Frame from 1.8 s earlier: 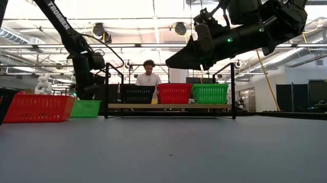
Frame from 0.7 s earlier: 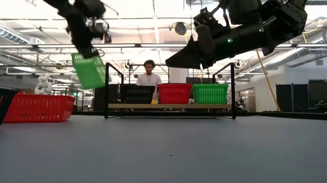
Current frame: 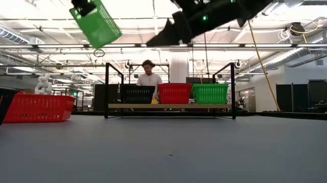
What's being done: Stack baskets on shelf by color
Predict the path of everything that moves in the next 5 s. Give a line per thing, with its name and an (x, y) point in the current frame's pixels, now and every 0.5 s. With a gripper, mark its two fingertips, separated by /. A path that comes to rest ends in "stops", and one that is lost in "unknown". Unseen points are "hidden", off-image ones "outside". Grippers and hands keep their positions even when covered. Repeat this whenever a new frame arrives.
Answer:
green plastic basket: (96, 21) (112, 5) (138, 15) (150, 18) (157, 29) (184, 44) (201, 67) (208, 77) (211, 81) (211, 84) (211, 89)
robot's left gripper: (91, 11)/(91, 11) outside outside (138, 0)/(138, 0) (143, 10)/(144, 10) (140, 8)/(148, 5) (127, 19)/(134, 14) (125, 21)/(131, 18) (125, 22)/(131, 18) (125, 21)/(130, 18) (119, 52)/(124, 49)
robot's right gripper: (146, 44)/(148, 43) (145, 22)/(144, 13) (159, 28)/(157, 15) (169, 42)/(165, 31) (164, 45)/(164, 45) (177, 53)/(177, 53) (196, 72)/(196, 72) (204, 81)/(204, 81) (208, 84)/(208, 83) (205, 70)/(204, 69) (203, 55)/(203, 57)

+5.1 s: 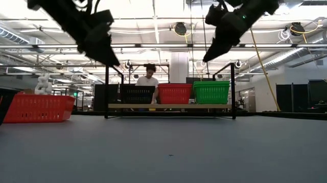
red plastic basket: (37, 108) (37, 108) (37, 108) (37, 108) (42, 105) (67, 91) (111, 51) (150, 31) (174, 67) (176, 78) (176, 84)
robot's left gripper: (114, 65)/(120, 64) (81, 83)/(87, 79) (55, 88)/(63, 81) (28, 80)/(33, 72) (26, 66)/(35, 62) (26, 66)/(34, 61) (21, 62)/(28, 55) (24, 65)/(30, 58) (28, 66)/(36, 60) (32, 66)/(41, 61) (32, 67)/(40, 61)
robot's right gripper: (204, 57)/(203, 59) (194, 29)/(190, 34) (143, 47)/(142, 48) (93, 87)/(87, 77) (73, 115)/(66, 104) (82, 116)/(81, 115) (92, 43)/(92, 43) (149, 29)/(149, 29) (171, 69)/(171, 69) stops

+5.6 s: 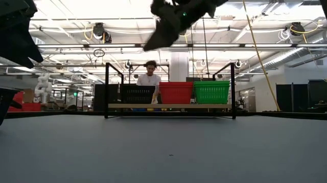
black plastic basket: (3, 106) (3, 106) (3, 106) hidden hidden hidden hidden hidden hidden (10, 101) (10, 108)
robot's left gripper: (32, 67)/(40, 61) (13, 71)/(19, 67) (13, 70)/(21, 67) (15, 71)/(22, 68) (16, 71)/(22, 68) (18, 71)/(27, 69) (18, 71)/(27, 69) (18, 71)/(27, 69) (18, 72)/(25, 69) (15, 71)/(22, 69) (18, 71)/(25, 68)
robot's right gripper: (143, 50)/(144, 52) (107, 37)/(109, 37) (18, 93)/(9, 79) outside outside outside outside outside (36, 98)/(36, 98) (99, 47)/(99, 47) (66, 117)/(58, 106)

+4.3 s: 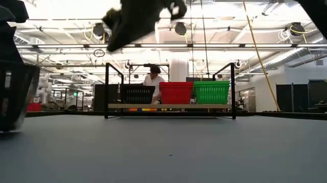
black plastic basket: (10, 97) (10, 108) (9, 107) (6, 105) (4, 104) hidden hidden hidden (26, 101) (84, 87) (109, 57)
robot's left gripper: (15, 72)/(21, 69) (17, 71)/(23, 68) (20, 71)/(27, 68) (25, 71)/(34, 68) (26, 72)/(35, 70) (26, 72)/(35, 70) (30, 73)/(41, 72) (30, 73)/(41, 72) (28, 73)/(37, 73) (21, 71)/(30, 70) (27, 69)/(36, 67)
robot's right gripper: (112, 52)/(112, 52) (72, 98)/(67, 91) (58, 106)/(47, 90) (55, 110)/(32, 85) (35, 98)/(9, 67) (17, 102)/outside outside outside (44, 125)/(43, 124) (114, 72)/(114, 72) (117, 7)/(117, 7)

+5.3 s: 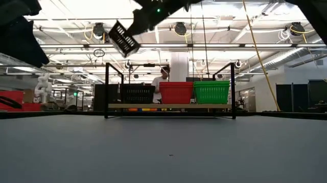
black plastic basket: (124, 39) (134, 72) (143, 83) (143, 83) (143, 91) (143, 93) (143, 93) (143, 93) (139, 93) stops
robot's left gripper: (41, 66)/(46, 63) (50, 65)/(56, 62) (51, 65)/(56, 61) (51, 65)/(56, 61) (51, 66)/(57, 62) (50, 66)/(56, 63) (51, 65)/(57, 62) (53, 65)/(60, 65) (53, 65)/(60, 66) (50, 67)/(58, 68) (49, 68)/(57, 68)
robot's right gripper: (123, 33)/(123, 33) (134, 68)/(134, 68) (141, 81)/(141, 81) (143, 82)/(143, 81) (143, 79)/(143, 76) (140, 79)/(140, 75) (120, 72)/(122, 70) (129, 80)/(131, 78) (121, 86)/(123, 83) (129, 91)/(129, 87) (131, 89)/(130, 84)

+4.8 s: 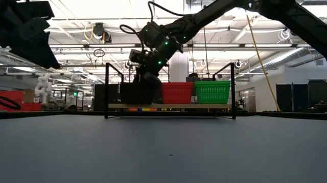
robot's left gripper: (49, 68)/(57, 68) (49, 68)/(57, 68) (49, 68)/(57, 68) (47, 69)/(56, 69) (47, 69)/(55, 70) (47, 69)/(55, 69) (47, 69)/(55, 69) (47, 70)/(55, 70) (77, 49)/(82, 43) (109, 5)/(109, 5) (119, 31)/(119, 31)
robot's right gripper: (133, 93)/(132, 89) (132, 85)/(132, 80) (133, 80)/(133, 78) (138, 84)/(137, 80) (136, 91)/(135, 87) (136, 91)/(136, 90) (134, 88)/(134, 88) (134, 85)/(136, 84) (153, 31)/(153, 36) outside outside

